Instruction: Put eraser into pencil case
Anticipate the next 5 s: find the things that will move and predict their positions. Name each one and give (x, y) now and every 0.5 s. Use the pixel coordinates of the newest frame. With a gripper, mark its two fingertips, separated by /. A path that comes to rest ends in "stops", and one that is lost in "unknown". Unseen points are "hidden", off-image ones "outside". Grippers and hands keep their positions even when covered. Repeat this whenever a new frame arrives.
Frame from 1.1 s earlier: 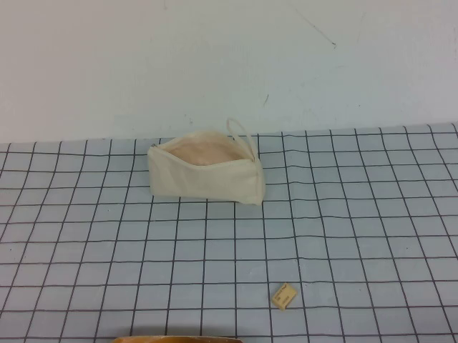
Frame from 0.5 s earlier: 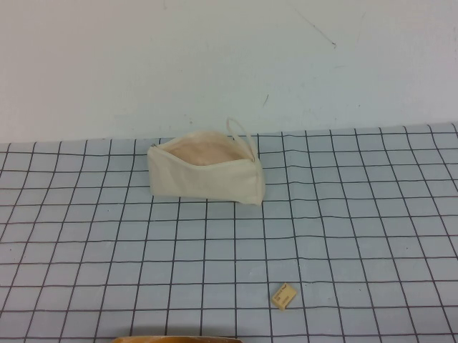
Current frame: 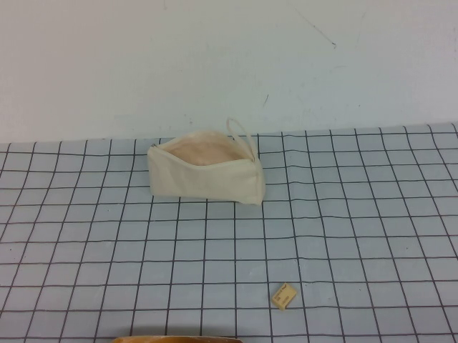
robot's right gripper: outside outside outside (418, 244)/(418, 244) (316, 289)/(320, 280) (279, 313)/(300, 283) (279, 303)/(290, 287) (226, 181)/(239, 166) (191, 150)/(206, 134) (203, 81)/(206, 79) (233, 5)/(233, 5)

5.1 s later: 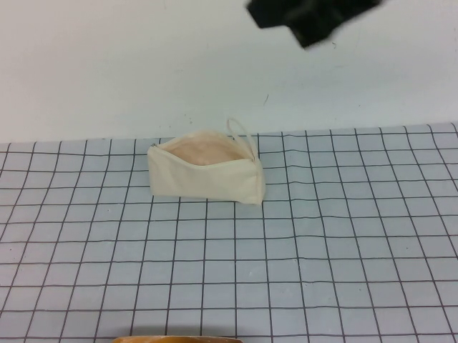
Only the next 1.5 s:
robot's right gripper: (258, 15)/(258, 14) (432, 170)/(432, 170) outside outside

